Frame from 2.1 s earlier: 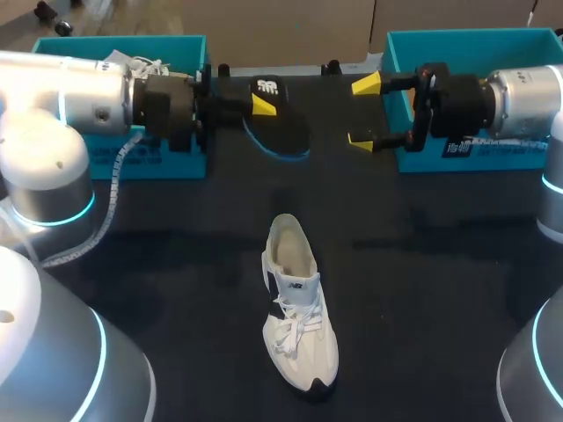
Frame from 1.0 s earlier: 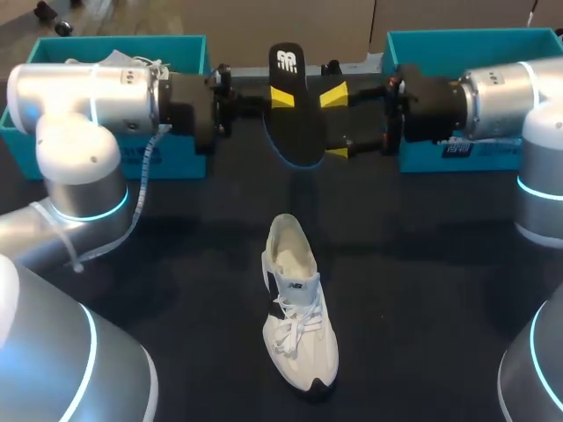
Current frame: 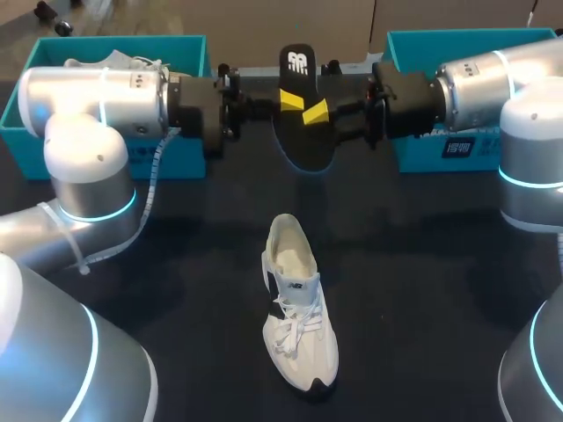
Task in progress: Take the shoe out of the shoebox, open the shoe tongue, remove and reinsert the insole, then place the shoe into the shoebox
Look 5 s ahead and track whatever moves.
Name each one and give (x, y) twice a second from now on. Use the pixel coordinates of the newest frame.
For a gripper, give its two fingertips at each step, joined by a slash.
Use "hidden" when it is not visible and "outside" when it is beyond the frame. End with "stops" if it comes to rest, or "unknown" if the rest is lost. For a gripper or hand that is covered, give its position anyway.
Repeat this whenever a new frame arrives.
black insole with white logo: (303, 112) (304, 114) (304, 115) (304, 115) (307, 113) (311, 111) (313, 111) (313, 114) (311, 118) (310, 130) (309, 143)
robot's left gripper: (303, 106)/(302, 108) (304, 108)/(304, 110) (304, 108)/(304, 110) (304, 108)/(304, 110) (304, 108)/(304, 110) (298, 102)/(294, 122) (271, 99)/(260, 138) (259, 100)/(242, 147) (254, 104)/(228, 152) (261, 151)/(236, 194) (250, 166)/(236, 209)
robot's right gripper: (304, 122)/(306, 136) (306, 123)/(308, 135) (308, 127)/(310, 137) (307, 127)/(309, 136) (305, 128)/(306, 131) (309, 125)/(309, 127) (313, 128)/(314, 129) (313, 136)/(313, 136) (310, 143)/(310, 143) (311, 165)/(311, 165) (310, 170)/(310, 170)

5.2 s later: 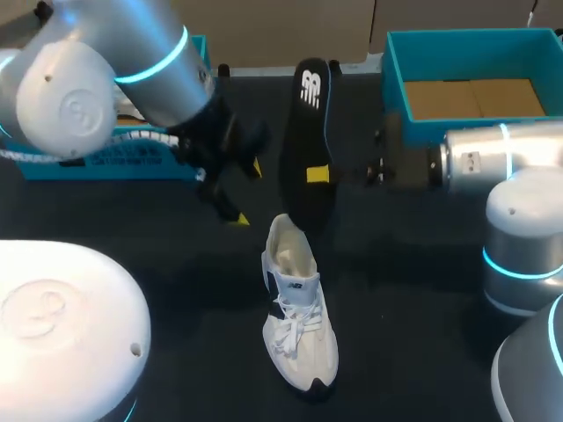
black insole with white logo: (309, 149) (303, 164) (298, 166) (295, 169) (291, 172) (287, 175) (290, 179) (291, 181) (290, 185) (289, 193) (289, 203)
robot's left gripper: (255, 181)/(245, 224) (251, 209)/(244, 249) (250, 227)/(244, 267) (254, 233)/(248, 272) (256, 235)/(250, 276) (255, 241)/(252, 281) stops
robot's right gripper: (307, 178)/(307, 178) (301, 190)/(301, 190) (296, 193)/(296, 193) (295, 194)/(295, 194) (286, 199)/(286, 199) (285, 201)/(285, 201) (289, 203)/(289, 203) (289, 207)/(289, 207) (286, 210)/(287, 209) (291, 216)/(291, 216) (289, 228)/(289, 228)

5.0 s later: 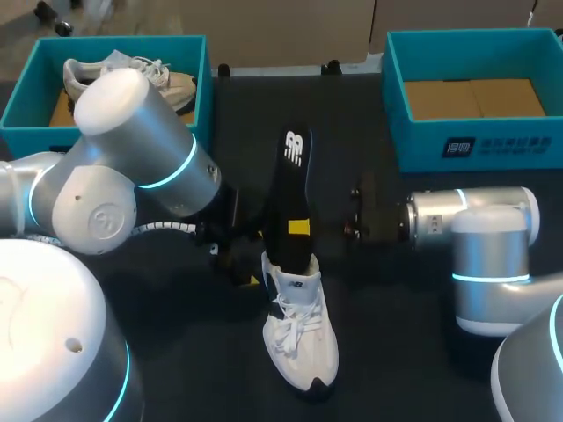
black insole with white logo: (289, 203) (289, 217) (290, 227) (287, 226) (285, 221) (286, 218) (288, 220) (293, 236) (293, 238) (292, 237) (293, 242)
robot's right gripper: (289, 228)/(289, 228) (289, 246)/(289, 245) (290, 257)/(290, 257) (288, 256)/(289, 254) (283, 250)/(284, 247) (274, 239)/(275, 236) (274, 234)/(274, 234) (284, 256)/(284, 255) (278, 258)/(279, 255) (274, 245)/(275, 242) (277, 239)/(277, 238)

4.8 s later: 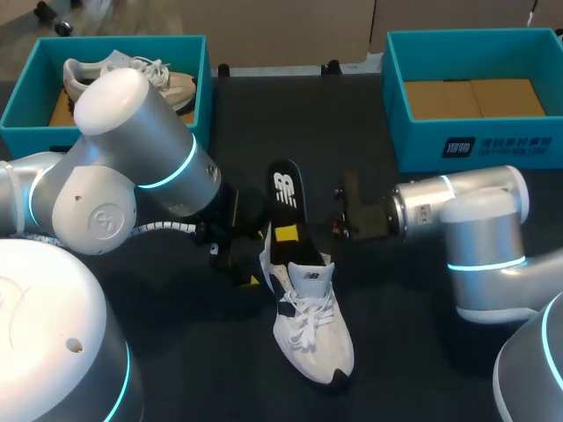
black insole with white logo: (292, 237) (295, 250) (296, 260) (296, 260) (296, 265) (298, 275) (298, 280) (299, 285) (300, 290) (301, 295) (303, 299)
robot's right gripper: (276, 236)/(276, 235) (277, 250)/(278, 250) (279, 263)/(280, 263) (274, 247)/(276, 245) (277, 240)/(277, 240) (280, 263)/(280, 263) (274, 260)/(277, 258) (275, 245)/(276, 245) (280, 261)/(280, 261) (275, 259)/(278, 258) (277, 244)/(278, 244)

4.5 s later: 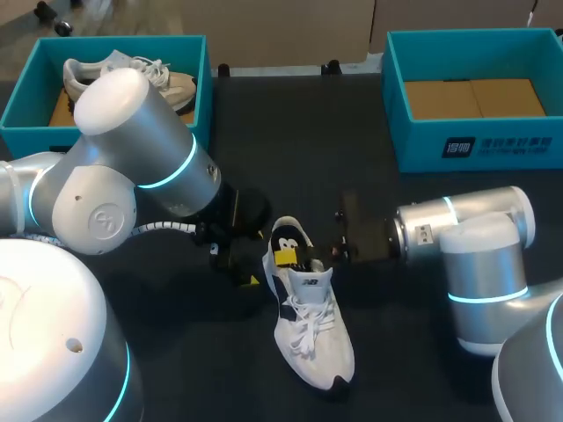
robot's left gripper: (257, 241)/(254, 282) (257, 241)/(254, 282) (257, 241)/(254, 282) (257, 241)/(254, 282) (257, 241)/(254, 282) (247, 238)/(240, 278) (214, 231)/(205, 269) (183, 215)/(173, 253) (160, 193)/(145, 232) (160, 194)/(145, 233) (129, 169)/(99, 206)
robot's right gripper: (275, 259)/(278, 258) (277, 244)/(278, 244) (278, 259)/(279, 259) (275, 252)/(279, 250) (277, 239)/(282, 235) (287, 232)/(291, 229) (306, 210)/(312, 209) (321, 192)/(337, 192) (339, 174)/(345, 173) (346, 167)/(346, 167) (335, 175)/(335, 175)

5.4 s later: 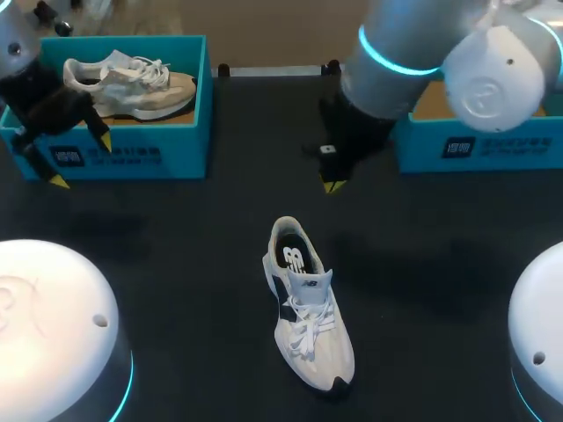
robot's left gripper: (105, 152)/(68, 185) (103, 146)/(64, 178) (95, 138)/(55, 168) stops
robot's right gripper: (327, 189)/(327, 189) (314, 199)/(314, 199) (297, 231)/(297, 231) (301, 241)/(301, 241) (300, 251)/(300, 251) (299, 259)/(299, 259) (307, 259)/(307, 259) (306, 267)/(306, 267) (304, 253)/(304, 253) (303, 267)/(303, 267) (289, 269)/(289, 269)

